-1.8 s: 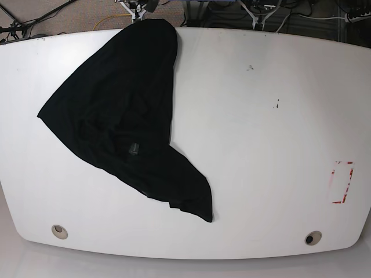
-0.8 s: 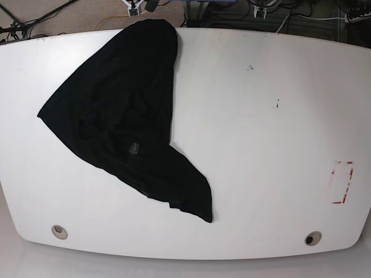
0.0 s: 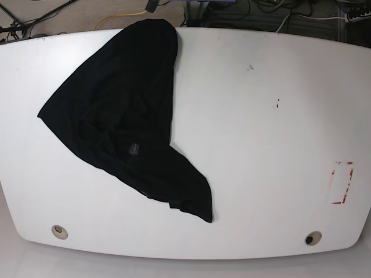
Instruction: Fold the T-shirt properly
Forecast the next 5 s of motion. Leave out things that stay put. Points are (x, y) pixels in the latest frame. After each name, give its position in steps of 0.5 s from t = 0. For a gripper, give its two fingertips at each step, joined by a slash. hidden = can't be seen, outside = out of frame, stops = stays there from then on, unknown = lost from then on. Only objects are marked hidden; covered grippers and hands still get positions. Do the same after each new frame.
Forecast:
black T-shirt: (131, 119) (131, 119) (131, 119) (131, 119) (131, 119) (131, 119) (131, 119) (131, 119) (135, 118) (141, 118) (142, 120)
robot's left gripper: outside outside (305, 10)/(292, 6) (318, 37)/(304, 36) (317, 52)/(299, 51) (319, 60)/(297, 58) (319, 88)/(297, 85) (318, 99)/(296, 96) stops
robot's right gripper: outside outside outside (129, 17)/(123, 18) (126, 70)/(120, 71) (120, 123)/(103, 126) (102, 141)/(85, 144) (101, 131)/(86, 139) (118, 130)/(104, 140) (117, 141)/(103, 150) (125, 141)/(111, 150)

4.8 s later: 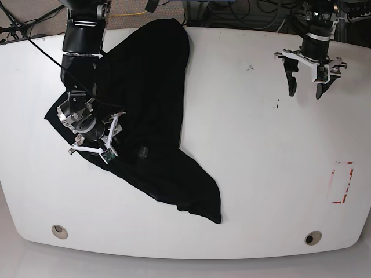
black T-shirt: (141, 119) (145, 121) (147, 125) (146, 128) (144, 129) (142, 129) (139, 131) (139, 133) (151, 140) (178, 146) (197, 170)
robot's left gripper: (317, 99)/(294, 96) (315, 99)/(292, 96) (294, 94)/(272, 89) (231, 77)/(211, 67) (201, 72)/(183, 59) (187, 75)/(173, 60) (169, 72)/(161, 54) (166, 68)/(164, 65) (212, 103)/(211, 103) (267, 152)/(266, 151) (319, 223)/(318, 223)
robot's right gripper: (118, 145)/(103, 154) (126, 147)/(112, 155) (124, 159)/(123, 160) (120, 171)/(119, 172) (118, 174)/(117, 174) (115, 177)/(113, 178) (109, 184)/(108, 185) (111, 185)/(110, 185) (120, 208)/(119, 209) (129, 241)/(128, 241) (109, 276)/(108, 277)

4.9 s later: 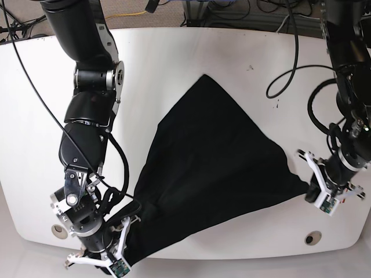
black T-shirt: (208, 166) (156, 183) (134, 191) (173, 189) (243, 201) (235, 162) (233, 156) (232, 149) (230, 149) (234, 140) (238, 133)
robot's left gripper: (308, 207)/(308, 207) (350, 269)/(349, 268) (337, 231)/(332, 228) (364, 203)/(358, 201) (370, 180)/(365, 179) (362, 169)/(357, 167) (343, 152)/(326, 150) (323, 154)/(308, 155) (301, 144)/(290, 143) (294, 117)/(292, 117) (318, 118)/(301, 114)
robot's right gripper: (117, 270)/(116, 271) outside (97, 277)/outside outside outside (183, 215)/(182, 217) (188, 179)/(187, 180) (184, 171)/(183, 172) stops

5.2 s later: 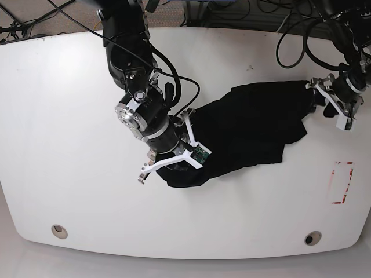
black T-shirt: (239, 131) (239, 131) (239, 131) (239, 131) (240, 130) (241, 133) (248, 150) (256, 168) (253, 221) (259, 240) (256, 216)
robot's left gripper: (324, 121)/(307, 117) (324, 132)/(310, 133) (320, 131)/(306, 133) (301, 136)/(288, 137) (294, 140)/(286, 142) (301, 141)/(301, 142) (318, 152)/(317, 152) (343, 195)/(343, 195) outside outside (342, 229)/(342, 229)
robot's right gripper: (185, 169)/(184, 170) (186, 169)/(185, 170) (186, 169)/(185, 170) (186, 169)/(185, 170) (185, 169)/(184, 170) (185, 169)/(184, 170) (163, 174)/(162, 175) (149, 203)/(148, 204) (125, 274)/(124, 275) outside (135, 194)/(134, 195)

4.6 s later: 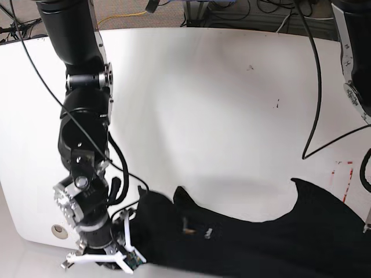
black T-shirt: (261, 239) (254, 208) (247, 178) (241, 147) (248, 143) (252, 142) (253, 141) (250, 138) (242, 139) (231, 154) (223, 173)
robot's left gripper: outside (337, 201)/(336, 201) (344, 144)/(343, 143) (349, 131)/(349, 131) (363, 130)/(363, 130) (363, 129)/(362, 129) (360, 127)/(360, 127) (360, 124)/(359, 123) (364, 132)/(364, 131) (339, 180)/(338, 179) (322, 235)/(321, 234)
robot's right gripper: (111, 268)/(110, 269) (141, 172)/(140, 173) (148, 126)/(144, 129) (130, 114)/(113, 116) (138, 90)/(124, 90) (169, 92)/(154, 94) (183, 105)/(175, 105) (166, 85)/(165, 85) (152, 88)/(151, 88) (111, 127)/(110, 127) (75, 177)/(74, 177)

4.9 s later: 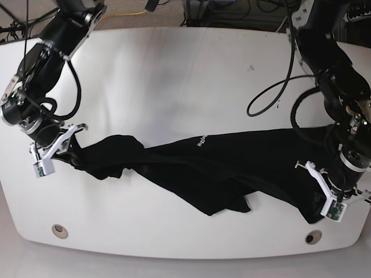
black T-shirt: (223, 166) (225, 203) (226, 240) (214, 235) (206, 211) (185, 171) (193, 142) (201, 124) (206, 117) (211, 118) (215, 120)
robot's left gripper: (315, 219)/(314, 219) outside outside outside (326, 266)/(325, 265) (303, 182)/(302, 182) (317, 116)/(317, 116) (323, 68)/(323, 68) (323, 80)/(322, 80) (325, 88)/(325, 87) (327, 98)/(326, 98)
robot's right gripper: (86, 168)/(85, 168) (56, 230)/(55, 230) outside outside (46, 217)/(45, 217) (73, 156)/(72, 157) (83, 111)/(82, 111) (82, 74)/(81, 74) (91, 84)/(90, 84) (106, 117)/(105, 118) (108, 129)/(107, 129)

